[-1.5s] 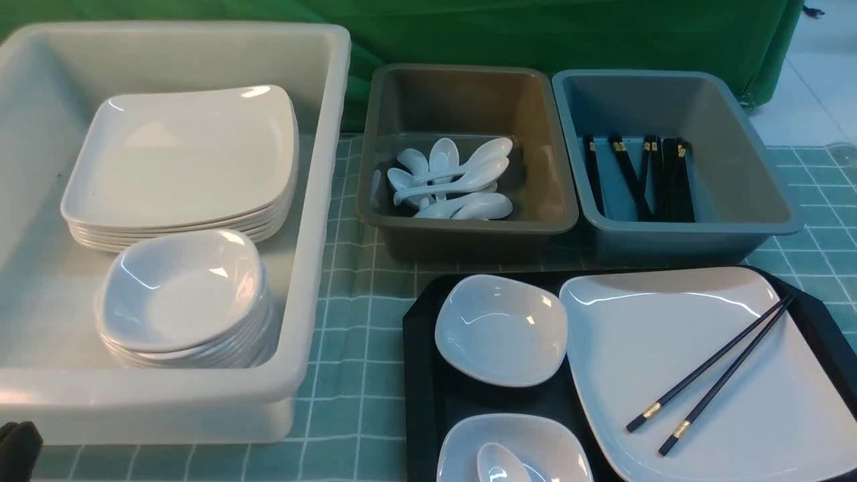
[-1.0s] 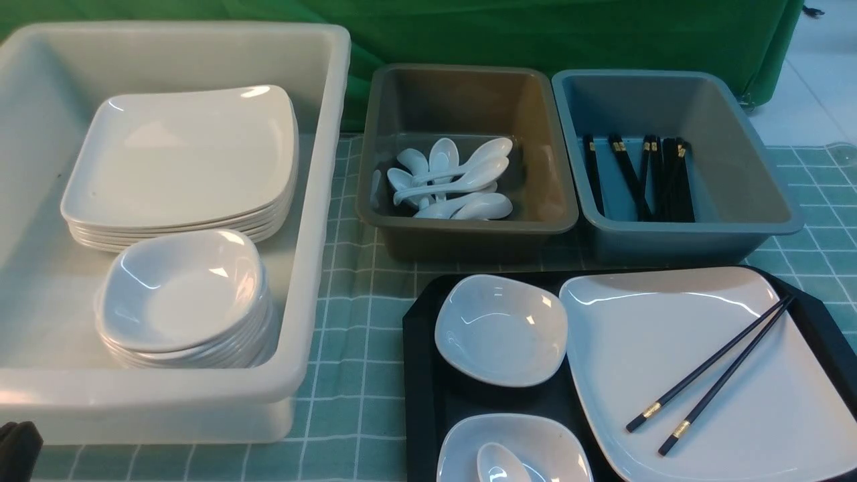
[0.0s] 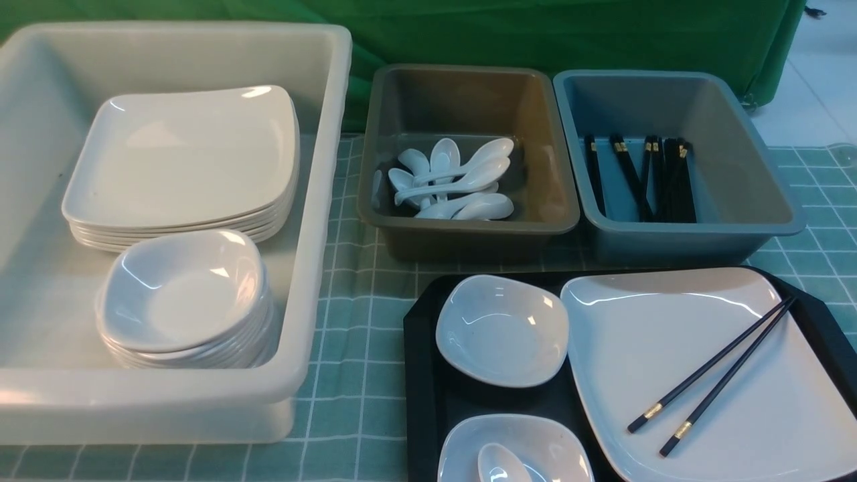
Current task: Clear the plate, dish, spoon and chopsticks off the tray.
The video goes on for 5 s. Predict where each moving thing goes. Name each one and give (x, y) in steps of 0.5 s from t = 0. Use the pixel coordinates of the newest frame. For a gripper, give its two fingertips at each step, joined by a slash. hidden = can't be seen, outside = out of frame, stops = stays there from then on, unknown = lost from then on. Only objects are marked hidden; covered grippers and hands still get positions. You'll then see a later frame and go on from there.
black chopstick with gold band: (708, 363) (708, 363) (708, 363) (708, 363) (706, 361) (717, 385) (750, 333) (730, 197) (660, 156) (616, 169) (601, 177)
black chopstick with gold band: (726, 376) (726, 376) (726, 376) (726, 376) (721, 373) (725, 389) (757, 338) (735, 201) (668, 157) (636, 169) (628, 177)
robot's left gripper: outside (45, 204)/(48, 203) (304, 395)/(304, 395) (328, 394)/(328, 394) (328, 393)/(328, 393) (328, 393)/(329, 394) (328, 394)/(328, 395) (333, 385)/(334, 386) (332, 392)/(333, 393) (349, 389)/(350, 390) outside
robot's right gripper: outside outside (754, 374)/(772, 378) (705, 330)/(770, 353) (693, 332)/(747, 354) (716, 355)/(722, 358) (743, 303)/(751, 307) (729, 175)/(735, 178) (687, 78)/(702, 88) (749, 78)/(758, 79) outside

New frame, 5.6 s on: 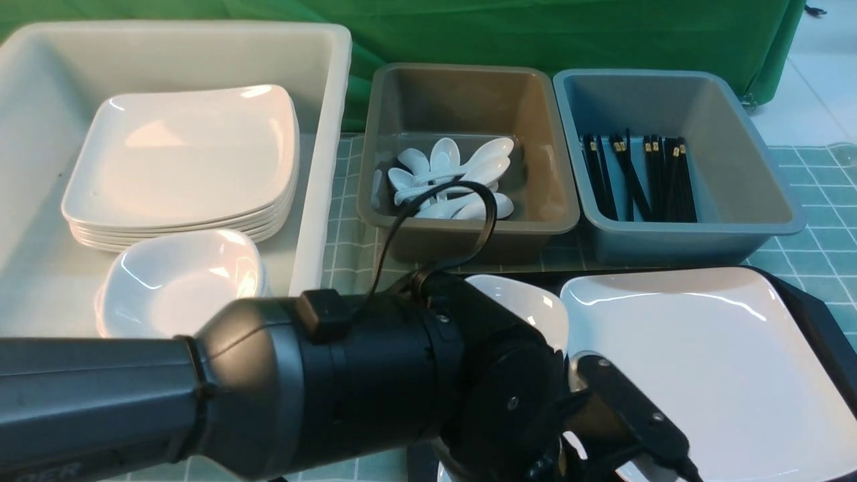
white soup spoon: hidden hidden hidden hidden hidden hidden (503, 232) (511, 125) (512, 175) (514, 184) (516, 183)
robot's left gripper: outside outside outside outside outside outside (631, 60)/(633, 61) (533, 4)/(536, 4) (477, 20)/(524, 15) (444, 249)/(445, 250) (459, 413)/(480, 433)

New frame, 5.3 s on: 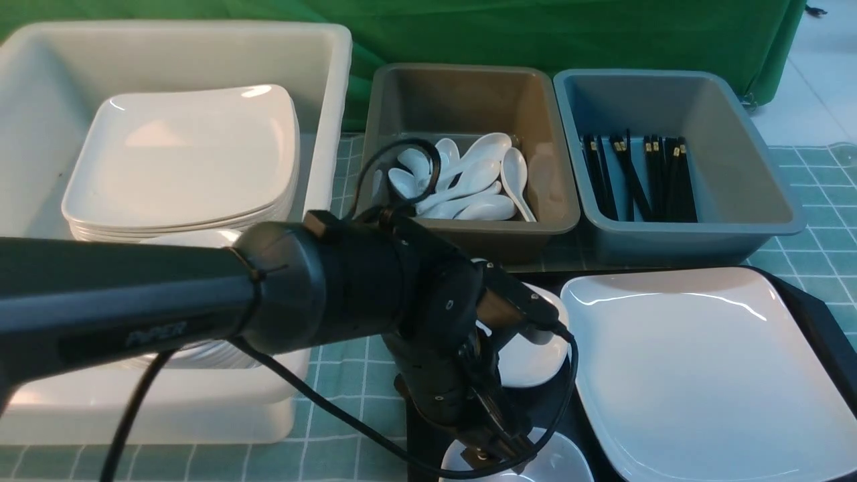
small white dish: (517, 477) (517, 477) (493, 373) (236, 217) (163, 266) (168, 277) (182, 285) stops
robot's left gripper: (452, 414)/(495, 457) (461, 448)/(475, 461) (464, 342)/(466, 344) (164, 141)/(166, 141) (85, 237)/(88, 236) (69, 278)/(104, 263) (50, 163)/(113, 146) (417, 272)/(423, 273) (433, 296)/(490, 314) (453, 303)/(507, 321) (450, 306)/(503, 326)

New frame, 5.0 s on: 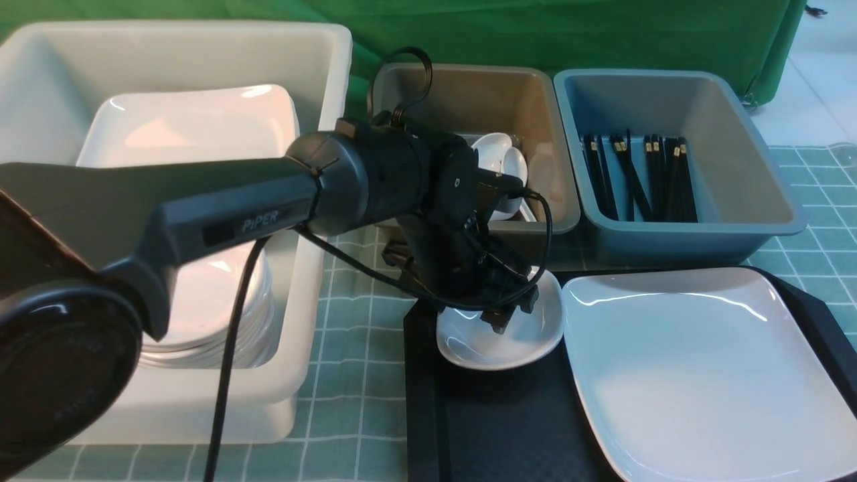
small white dish: (499, 317) (502, 324) (503, 330) (503, 330) (508, 341) (509, 344) (490, 271) (347, 234) (172, 253) (175, 277) (177, 279)
robot's left gripper: (450, 306)/(503, 326) (448, 293)/(501, 313) (446, 297)/(497, 318) (447, 305)/(497, 326) (459, 321)/(486, 331) (459, 312)/(463, 314) (473, 249)/(475, 249) (146, 137)/(149, 137) (104, 237)/(106, 236) (38, 214)/(100, 207) (182, 233)/(182, 233)
robot's right gripper: outside outside outside outside outside outside outside outside outside (765, 320)/(781, 311) (601, 434)/(657, 382)

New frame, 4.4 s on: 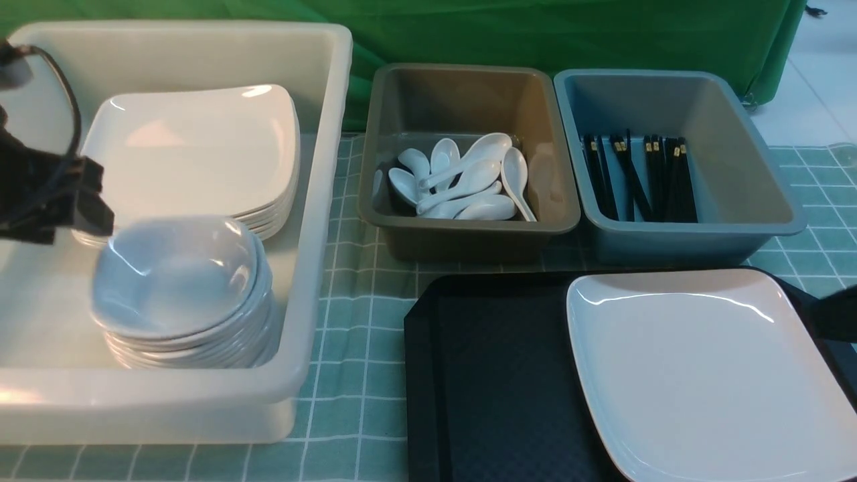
large white square plate: (714, 376) (713, 375) (711, 373) (681, 372) (624, 366) (558, 331) (534, 214) (495, 73) (394, 11) (244, 9) (181, 40)
robot's left gripper: (61, 235)/(108, 230) (167, 204)/(170, 204) (172, 297)/(172, 298) (175, 290)/(175, 290) (176, 282)/(177, 283) (181, 282)/(182, 282) (157, 275)/(158, 275) (108, 259)/(109, 259) (22, 292)/(23, 292) outside outside
robot's right gripper: (828, 319)/(845, 313) (625, 416)/(673, 371) (605, 474)/(653, 432) (621, 461)/(637, 446) (561, 425)/(570, 416) (550, 350)/(557, 345) (554, 240)/(561, 234) (487, 31)/(495, 25) outside (238, 44)/(242, 38) (214, 133)/(215, 126)

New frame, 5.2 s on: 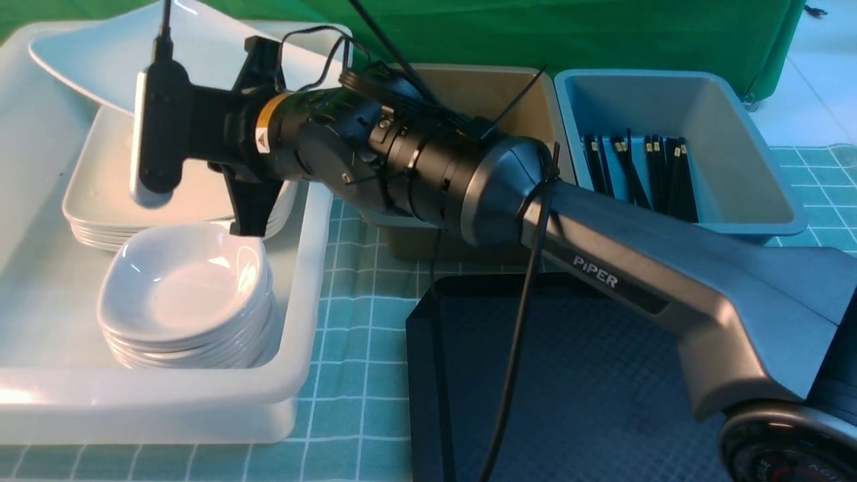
large white square plate: (181, 60) (150, 104) (160, 139) (171, 153) stops
robot's left gripper: outside outside outside outside outside (45, 285)/(46, 286) (70, 284)/(71, 284) outside outside outside (21, 439)/(23, 439)
robot's right gripper: (213, 142)/(213, 135) (174, 168)/(174, 161) (175, 176)/(176, 155) (179, 187)/(191, 126) (263, 64)/(292, 30) outside outside outside outside outside outside

